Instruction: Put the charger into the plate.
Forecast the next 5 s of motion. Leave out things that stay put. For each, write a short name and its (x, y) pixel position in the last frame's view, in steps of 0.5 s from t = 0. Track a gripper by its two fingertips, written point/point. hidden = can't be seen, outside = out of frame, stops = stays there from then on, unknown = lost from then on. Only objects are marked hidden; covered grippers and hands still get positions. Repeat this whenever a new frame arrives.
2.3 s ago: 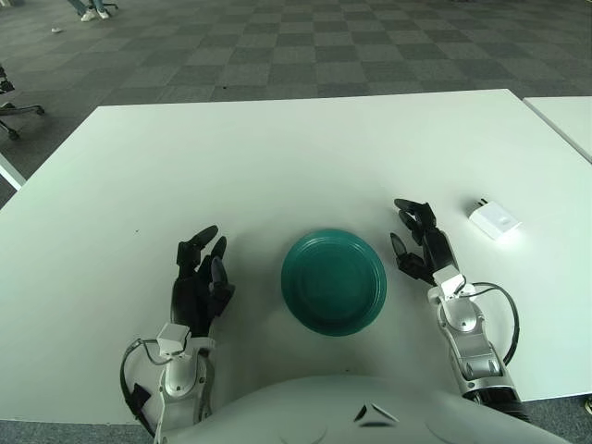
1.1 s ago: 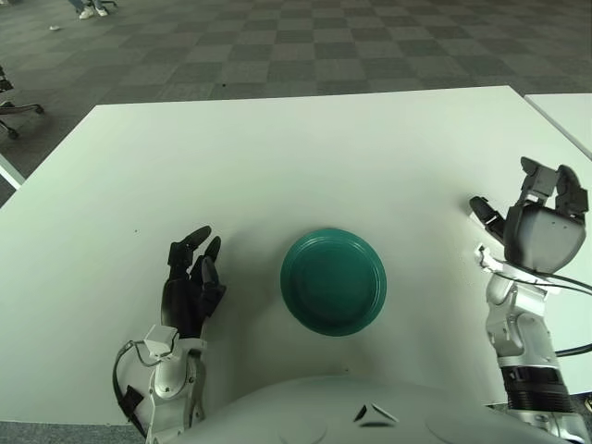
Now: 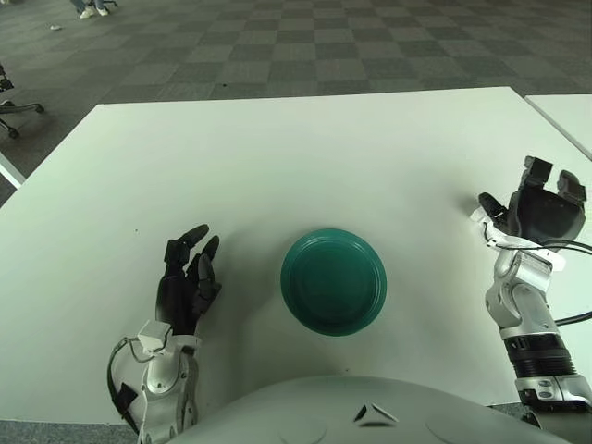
right gripper: (481, 195)/(527, 158) (476, 198)/(515, 166) (466, 207)/(499, 174) (461, 216)/(490, 185) (460, 213)/(488, 185) (461, 207)/(490, 182) (463, 206)/(492, 183) (463, 207)/(488, 191) (465, 213)/(487, 200) (473, 220)/(492, 210) (487, 227)/(500, 218)

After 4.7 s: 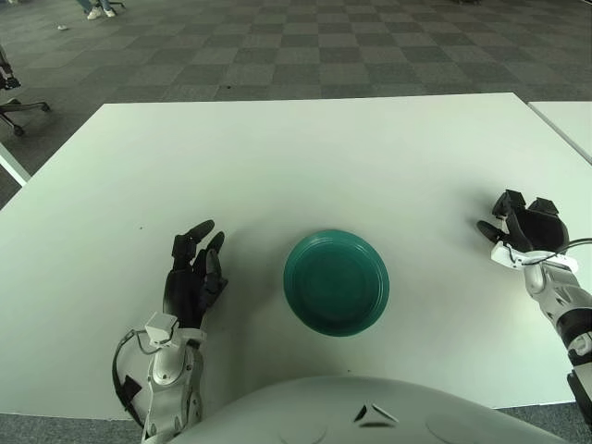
white charger: hidden hidden hidden hidden (453, 217) (426, 214) (421, 214) stops
left gripper: (211, 251)/(213, 221) (209, 249)/(212, 221) (204, 245)/(207, 218) (200, 241)/(202, 214) (198, 238)/(200, 212) (198, 238)/(200, 211) (198, 238)/(200, 211) (201, 238)/(203, 212) stops
right gripper: (478, 223)/(495, 214) (493, 230)/(503, 221) (477, 236)/(482, 221) (462, 241)/(461, 221) (460, 217)/(457, 198) (437, 203)/(435, 184) (420, 205)/(415, 188) (420, 208)/(416, 189) (438, 214)/(423, 173) (453, 217)/(430, 168) (460, 222)/(432, 173)

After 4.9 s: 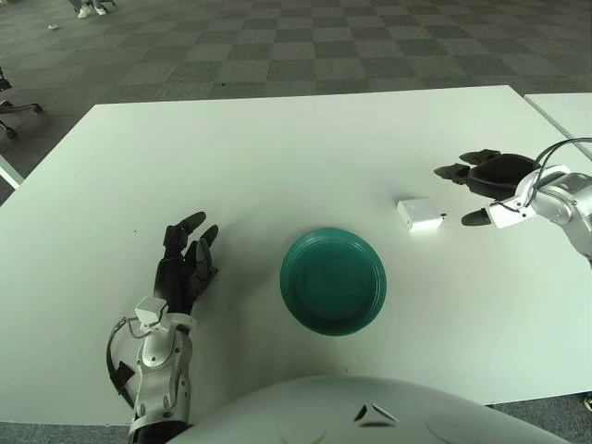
white charger: (421, 214) (421, 214) (421, 214) (421, 214) (421, 213) (421, 211) (424, 209) (425, 207) (426, 205) (423, 203) (418, 200)
right gripper: (462, 221)/(435, 171) (451, 227)/(423, 179) (437, 226)/(409, 180) (422, 225)/(396, 181) (412, 228)/(389, 184) (416, 231)/(393, 186) (417, 230)/(396, 185) (416, 228)/(401, 188) (416, 226)/(407, 190) (414, 224)/(406, 188) (411, 222)/(401, 185)

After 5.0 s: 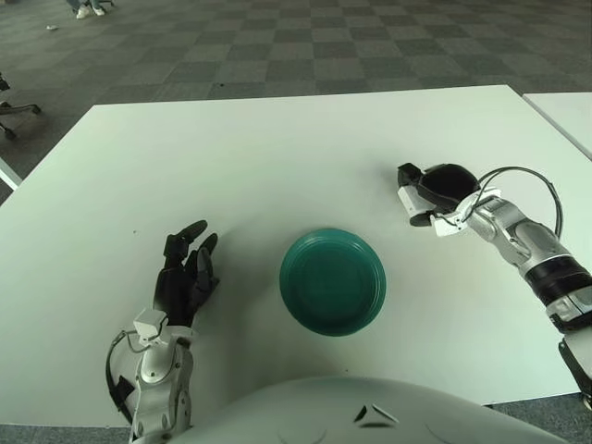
white charger: (418, 200) (378, 224) (339, 249) (326, 266) (332, 278) (337, 288) stops
left gripper: (203, 248)/(206, 222) (208, 250)/(212, 223) (214, 252)/(217, 224) (218, 253)/(220, 226) (221, 255)/(222, 227) (223, 256)/(225, 228) (236, 255)/(240, 227) (249, 252)/(254, 225) (250, 254)/(256, 227) stops
right gripper: (411, 222)/(401, 185) (376, 249)/(358, 209) (341, 276)/(315, 233) (332, 293)/(300, 249) (342, 304)/(305, 261) (349, 314)/(307, 270) (344, 315)/(307, 267) (345, 314)/(303, 261) (344, 294)/(305, 237) (373, 227)/(346, 175) (413, 220)/(393, 183)

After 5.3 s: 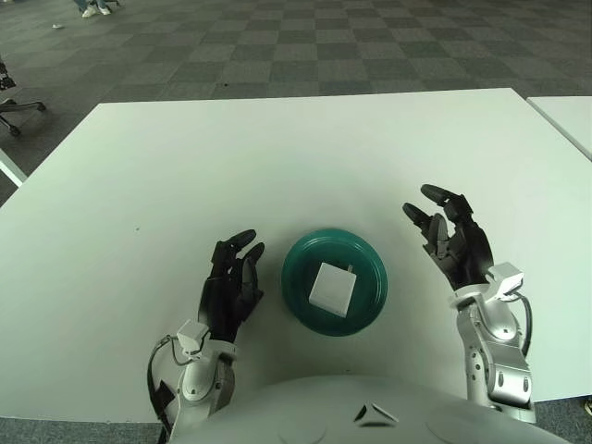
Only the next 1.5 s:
left gripper: (248, 259)/(254, 231) (240, 261)/(248, 233) (236, 263)/(243, 236) (235, 265)/(243, 237)
right gripper: (438, 216)/(422, 189) (440, 239)/(427, 214) (423, 245)/(410, 217) (411, 249)/(400, 217)

